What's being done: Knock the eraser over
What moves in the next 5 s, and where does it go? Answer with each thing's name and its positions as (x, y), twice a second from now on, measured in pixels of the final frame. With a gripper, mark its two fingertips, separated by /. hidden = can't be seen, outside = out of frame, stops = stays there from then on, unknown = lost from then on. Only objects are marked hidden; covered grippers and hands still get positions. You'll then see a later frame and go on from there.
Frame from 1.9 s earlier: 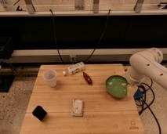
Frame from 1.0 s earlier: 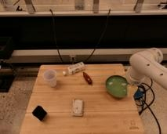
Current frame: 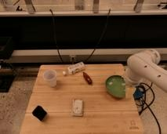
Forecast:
robot's right gripper: (126, 99)/(121, 79) (122, 101)/(116, 82) (115, 103)/(108, 84) (109, 106)/(101, 87) (106, 109)/(97, 90) (103, 111)/(93, 92) (100, 112)/(89, 94) (96, 113)/(84, 96) (91, 114)/(79, 98) (82, 111)/(75, 102) (76, 108)/(74, 106)

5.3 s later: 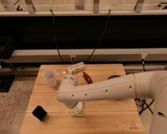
robot's right gripper: (72, 108)/(70, 107) (67, 109)/(65, 108) (61, 109)/(59, 108) (56, 109)/(55, 108) (54, 108)/(53, 108) (53, 108)/(52, 107) (51, 108)/(50, 107) (49, 108)/(48, 107) (48, 108)/(46, 107) (46, 107)/(45, 107) (45, 107)/(44, 106)

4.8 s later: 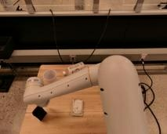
black eraser: (40, 113) (40, 113) (40, 113) (40, 113) (40, 113) (40, 113) (40, 113) (40, 113) (39, 114) (36, 116) (27, 121)
robot's right gripper: (45, 107)/(44, 107) (44, 107)/(43, 106) (43, 106)/(42, 106) (42, 105)/(40, 105) (40, 105)/(39, 105) (40, 104)/(39, 104) (40, 104)/(39, 103) (44, 104)/(42, 104) (46, 106)/(45, 106) (43, 112)/(42, 111) (34, 117)/(33, 117)

